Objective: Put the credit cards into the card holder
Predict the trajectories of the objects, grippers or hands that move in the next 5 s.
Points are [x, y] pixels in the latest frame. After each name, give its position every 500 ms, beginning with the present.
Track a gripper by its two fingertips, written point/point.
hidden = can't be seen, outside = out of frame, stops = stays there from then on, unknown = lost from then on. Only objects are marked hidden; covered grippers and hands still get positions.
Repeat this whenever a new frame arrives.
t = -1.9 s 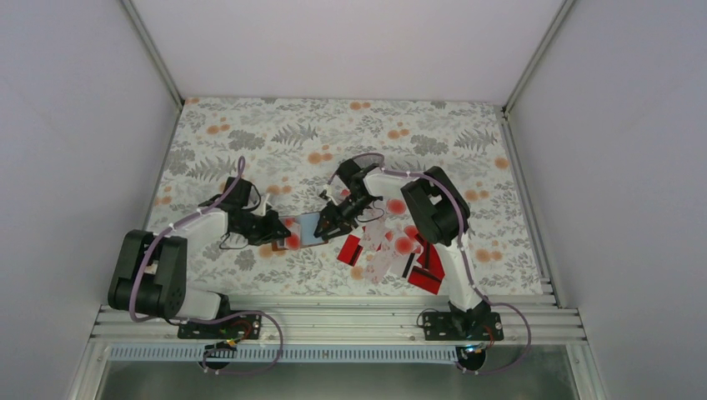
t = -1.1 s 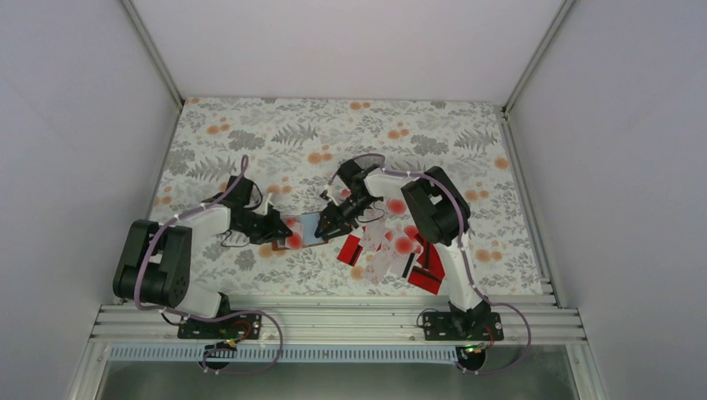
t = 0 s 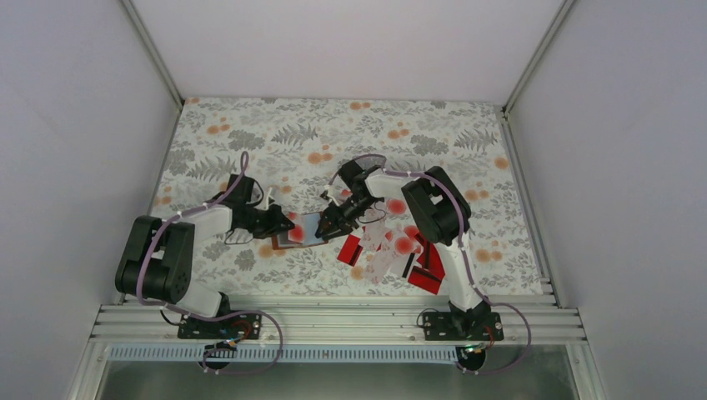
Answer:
white card with red circles: [293, 229] [295, 229] [297, 229] [304, 229] [309, 228] stops
robot's left gripper: [293, 226]/[293, 226] [294, 228]/[294, 228] [296, 229]/[296, 228] [300, 228]/[300, 228] [306, 228]/[306, 227] [306, 229]/[311, 226] [304, 230]/[315, 226] [305, 230]/[323, 225] [296, 231]/[323, 225] [299, 219]/[314, 216] [298, 232]/[302, 231]

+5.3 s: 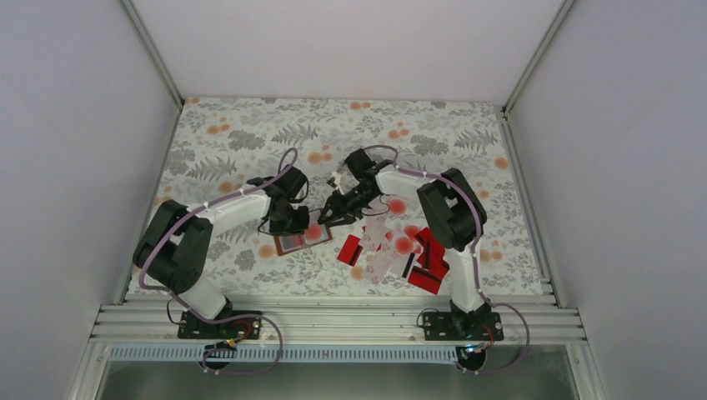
white card with red circles: [313, 228] [313, 229] [313, 229] [313, 229] [312, 229] [307, 230] [302, 230] [294, 233] [291, 234] hidden hidden
robot's left gripper: [301, 232]/[303, 232] [301, 234]/[302, 234] [301, 237]/[302, 237] [302, 237]/[303, 237] [302, 236]/[302, 236] [299, 233]/[299, 233] [292, 224]/[293, 224] [284, 218]/[285, 218] [265, 215]/[268, 214] [273, 206]/[291, 205] [337, 214]/[350, 217]
robot's right gripper: [319, 223]/[326, 225] [318, 227]/[325, 230] [318, 230]/[325, 233] [316, 229]/[323, 232] [314, 228]/[321, 230] [311, 226]/[318, 228] [307, 227]/[314, 229] [289, 226]/[296, 228] [265, 230]/[272, 232] [309, 186]/[320, 187] [376, 221]/[391, 227]

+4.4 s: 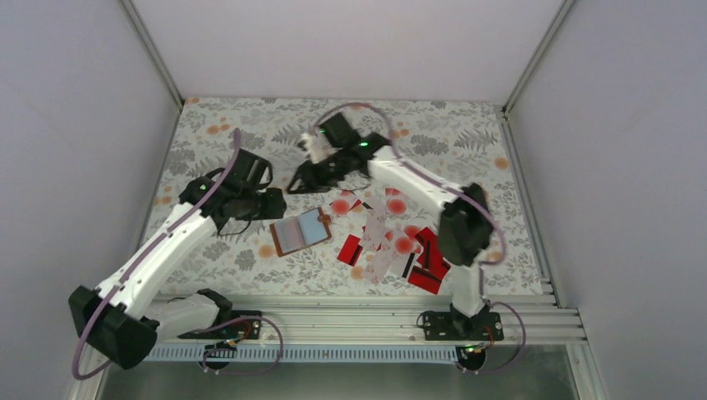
robot's left gripper: [266, 208]/[285, 206] [328, 212]/[342, 214] [359, 223]/[362, 223] [362, 238]/[364, 239] [361, 241]/[363, 241] stops
robot's right gripper: [288, 191]/[298, 191] [373, 217]/[388, 223] [380, 218]/[392, 226] [385, 222]/[397, 232] [382, 221]/[393, 230] [380, 221]/[390, 228] [378, 211]/[388, 217] [378, 219]/[389, 225] [373, 223]/[383, 228] [373, 227]/[378, 230] [369, 235]/[370, 236]

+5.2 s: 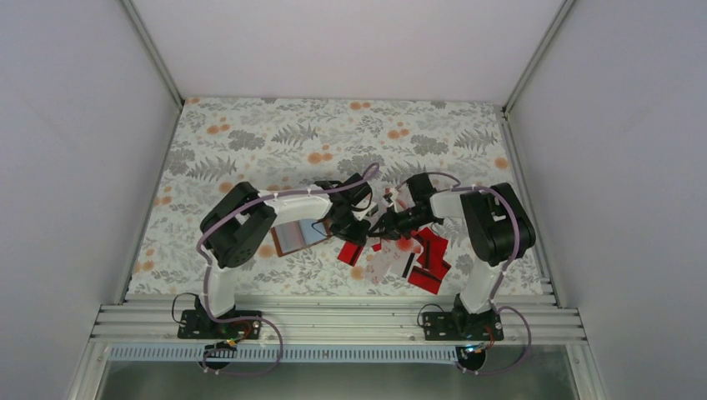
white card with pink blossom pattern: [372, 232] [369, 227] [360, 192] [347, 140] [329, 138] [327, 139] [325, 140] [310, 180] [293, 224] [291, 241] [294, 238]
robot's left gripper: [362, 243]/[364, 244] [345, 222]/[352, 224] [313, 177]/[333, 175] [318, 151]/[326, 147] [321, 138]/[324, 135] [321, 140]/[321, 139] [320, 140]/[320, 140] [296, 167]/[297, 166] [284, 226]/[285, 226] [288, 240]/[288, 240] [292, 237]/[292, 237]
robot's right gripper: [369, 235]/[369, 235] [364, 228]/[364, 228] [357, 184]/[358, 185] [346, 142]/[347, 143] [326, 142]/[326, 143] [325, 144]/[326, 144] [322, 142]/[323, 145] [326, 160]/[333, 167] [318, 209]/[327, 212] [315, 222]/[322, 224] [320, 238]/[326, 240]

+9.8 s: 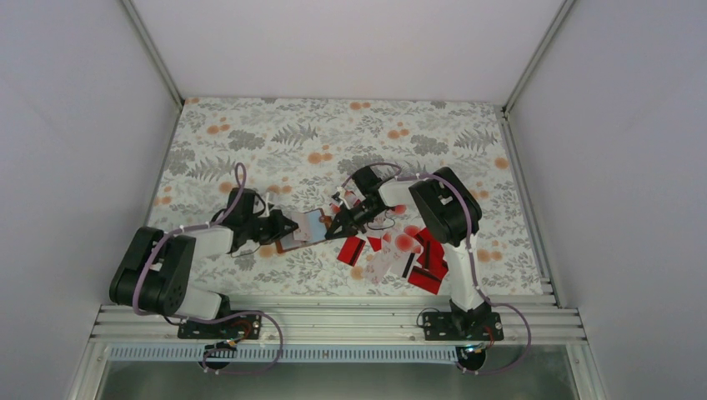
white card with pink blossom pattern: [299, 228] [301, 229] [305, 231] [307, 231] [308, 230] [310, 229] [312, 229] [314, 230] [314, 230] [312, 232] [308, 233]
robot's left gripper: [297, 226]/[297, 226] [299, 229]/[299, 229] [303, 231]/[303, 231] [303, 231]/[304, 230] [303, 231]/[304, 231] [305, 230]/[305, 230] [308, 230]/[309, 230] [312, 230]/[312, 229] [312, 230]/[313, 229] [305, 233]/[311, 230] [297, 233]/[316, 227]

